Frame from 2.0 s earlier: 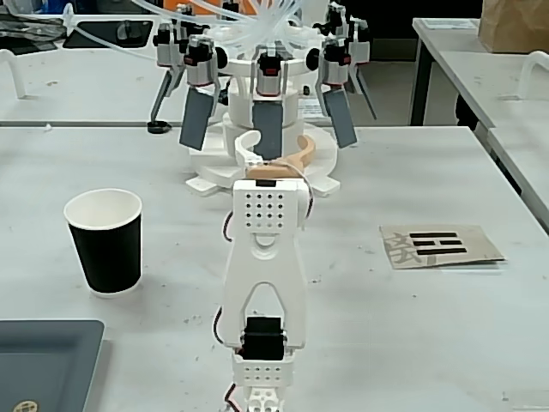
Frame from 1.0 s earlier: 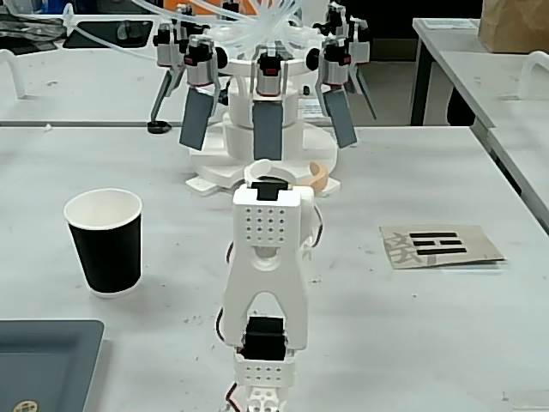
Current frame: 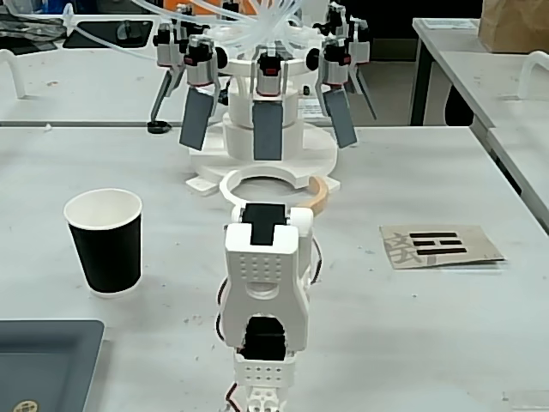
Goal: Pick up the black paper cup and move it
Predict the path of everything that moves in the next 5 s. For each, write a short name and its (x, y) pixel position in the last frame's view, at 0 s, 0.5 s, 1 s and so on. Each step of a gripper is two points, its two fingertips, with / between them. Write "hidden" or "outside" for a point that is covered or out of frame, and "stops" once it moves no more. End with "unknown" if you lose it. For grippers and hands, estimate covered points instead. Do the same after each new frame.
white and orange gripper: (238, 173)/(312, 179) (190, 184)/(289, 174) (142, 195)/(266, 169) (94, 210)/(222, 169) (67, 225)/(189, 178) (49, 224)/(166, 176) (39, 227)/(154, 181) (30, 234)/(141, 188) (26, 241)/(133, 196) (38, 229)/(131, 199) (56, 219)/(131, 199)

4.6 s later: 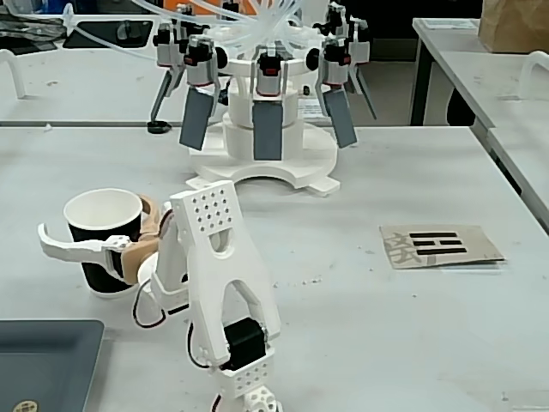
black paper cup: (106, 242) (109, 240) (113, 238) (114, 231) (120, 211) (142, 206) (172, 205) (201, 205) (238, 210) (262, 201) (271, 180)
white and orange gripper: (41, 226)/(131, 199) (60, 218)/(130, 200) (79, 210)/(130, 200) (84, 201)/(130, 194) (89, 180)/(137, 175) (110, 173)/(160, 170) (143, 172)/(194, 169) (175, 171)/(226, 169) (216, 173)/(266, 173) (246, 165)/(293, 166) (256, 147)/(301, 149)

